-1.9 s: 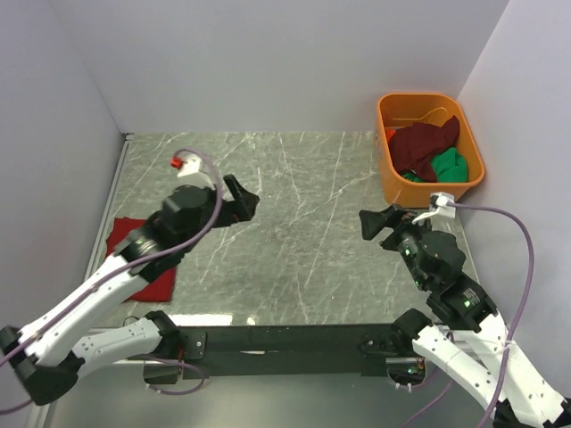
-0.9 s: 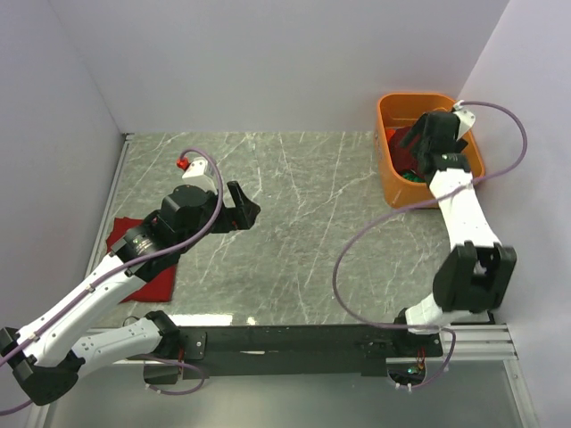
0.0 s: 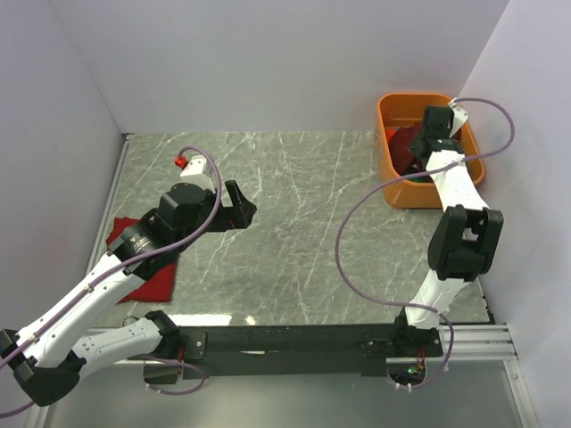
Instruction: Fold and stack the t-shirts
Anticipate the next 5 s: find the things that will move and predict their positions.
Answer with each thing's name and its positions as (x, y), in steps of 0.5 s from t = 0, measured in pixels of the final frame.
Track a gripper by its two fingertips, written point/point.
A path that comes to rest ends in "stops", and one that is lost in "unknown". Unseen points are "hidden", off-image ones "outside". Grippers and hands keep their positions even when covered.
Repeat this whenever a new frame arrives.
maroon t-shirt: (425, 145) (437, 123) (450, 110) (464, 98) (477, 85) (383, 131) (284, 187) (291, 219) (292, 221) (291, 215) (277, 179)
robot's left gripper: (224, 208)/(255, 206) (230, 207)/(259, 205) (232, 206)/(261, 204) (230, 206)/(260, 203) (227, 204)/(257, 201) (202, 197)/(230, 187) (181, 197)/(204, 179) (208, 232)/(226, 217) (234, 231)/(250, 220) (252, 224)/(252, 224) (215, 144)/(215, 144)
robot's right gripper: (420, 150)/(420, 150) (458, 99)/(458, 99) (484, 62)/(484, 62) (474, 54)/(474, 54) outside (390, 19)/(390, 19) (320, 123)/(320, 123) (328, 222)/(343, 227) (315, 218)/(330, 220) (324, 225)/(324, 225) (351, 127)/(351, 127)

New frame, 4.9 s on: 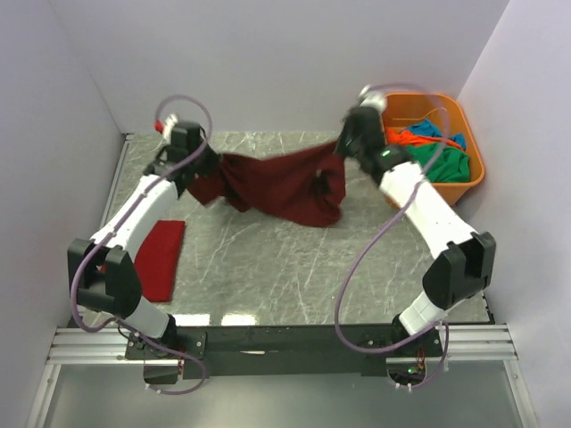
maroon t-shirt: (277, 182) (278, 156) (291, 175) (299, 217) (300, 232) stops
robot's left gripper: (221, 158)/(221, 158) (187, 130)/(187, 130) (173, 133)/(173, 133) (188, 172)/(204, 155) (175, 244)/(184, 230) (180, 273)/(187, 259) (187, 270)/(192, 260) (191, 261)/(191, 261) (174, 235)/(174, 235) (171, 230)/(171, 230) (171, 228)/(171, 228)
robot's right gripper: (341, 145)/(341, 145) (376, 115)/(376, 115) (382, 107)/(382, 107) (335, 157)/(350, 161) (348, 231)/(361, 236) (351, 230)/(364, 235) (353, 229)/(366, 235) (353, 229)/(366, 234) (362, 230)/(375, 237) (362, 239)/(371, 244) (362, 245)/(368, 249)

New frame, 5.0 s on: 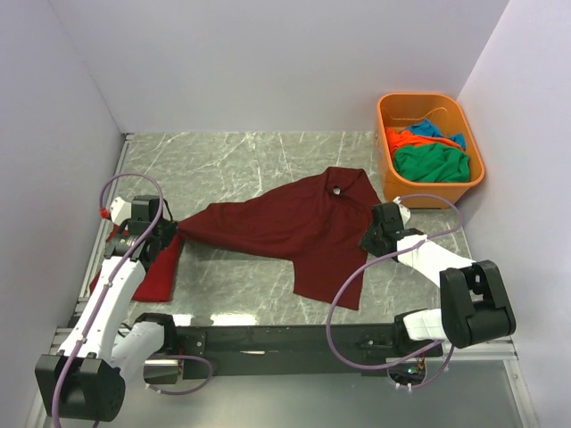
maroon t-shirt: (298, 229) (290, 213) (288, 191) (288, 192) (274, 160) (275, 113) (287, 149) (283, 186) (281, 191) stops
robot's left gripper: (171, 228)/(171, 228) (170, 217)/(170, 217) (142, 153)/(142, 153) (108, 127)/(108, 127) (139, 71)/(139, 71) (111, 33)/(111, 33) (162, 160)/(162, 160) (174, 222)/(174, 222) stops
robot's right gripper: (361, 245)/(368, 249) (364, 214)/(364, 214) (412, 136)/(412, 136) (472, 120)/(472, 120) (397, 62)/(397, 62) (393, 26)/(393, 26) (375, 158)/(375, 158) (368, 224)/(368, 224) (370, 234)/(378, 240) (361, 254)/(369, 259) (362, 253)/(362, 253)

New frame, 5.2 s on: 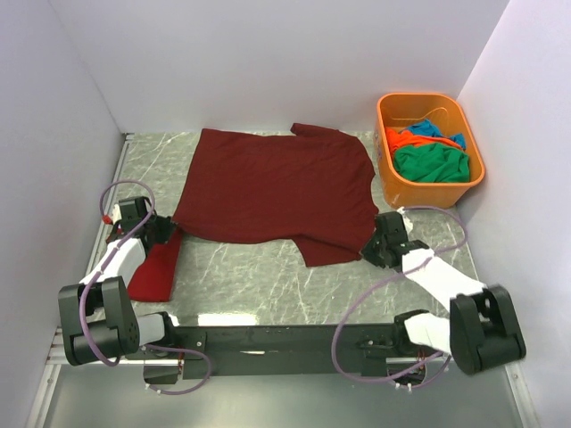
robot's left gripper: (175, 224)/(175, 224) (181, 230)/(181, 230) (181, 231)/(181, 231) (181, 231)/(181, 231) (181, 231)/(181, 231) (174, 238)/(174, 238) (169, 234)/(169, 234) (180, 203)/(180, 203) (184, 199)/(184, 199) stops
robot's right gripper: (362, 255)/(362, 255) (363, 266)/(366, 269) (354, 268)/(364, 273) (361, 265)/(371, 271) (359, 266)/(359, 266) (362, 268)/(362, 268) (367, 263)/(367, 263) (356, 212)/(356, 212) (352, 191)/(352, 191) (352, 181)/(352, 181) (351, 168)/(351, 168)

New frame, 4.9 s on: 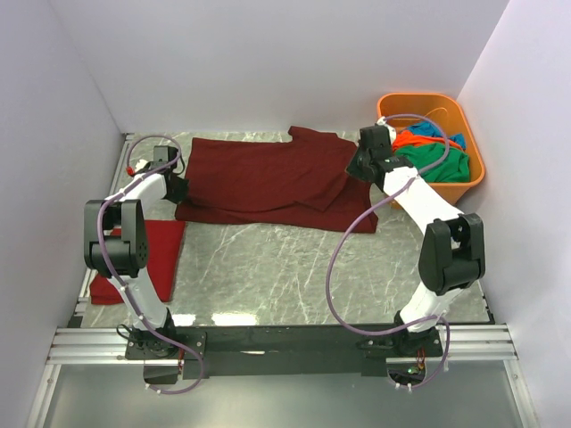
folded red t-shirt: (140, 260) (140, 260) (140, 260) (140, 260) (140, 260) (140, 260) (140, 260) (139, 261) (127, 267) stops
robot's left gripper: (184, 196)/(184, 196) (184, 191)/(184, 191) (185, 188)/(185, 188) (187, 188)/(187, 188) (185, 187)/(185, 187) (181, 187)/(187, 175) (185, 210)/(191, 196) (181, 233)/(189, 217) (164, 247)/(171, 228) (174, 232)/(182, 214) (179, 225)/(185, 211)
robot's right gripper: (350, 170)/(350, 170) (354, 166)/(354, 166) (358, 166)/(358, 166) (358, 172)/(358, 172) (359, 170)/(359, 170) (356, 167)/(368, 174) (346, 195)/(359, 202) (345, 203)/(357, 210) (345, 204)/(358, 212) (350, 204)/(362, 211) (356, 205)/(367, 212)

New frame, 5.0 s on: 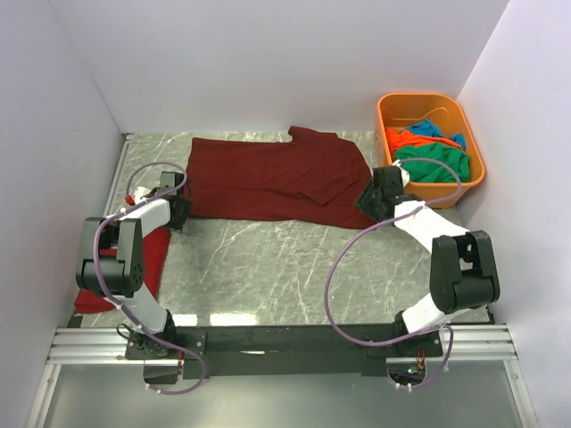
robot's left gripper: (179, 225)/(185, 211) (183, 215)/(183, 215) stops
robot's right gripper: (357, 205)/(367, 212) (365, 204)/(376, 211) (373, 206)/(384, 214) (372, 213)/(384, 221) (369, 215)/(379, 220) (370, 216)/(376, 219) (366, 214)/(373, 216) (364, 231)/(371, 233) (365, 230)/(375, 232) (365, 227)/(376, 229) (370, 223)/(370, 223)

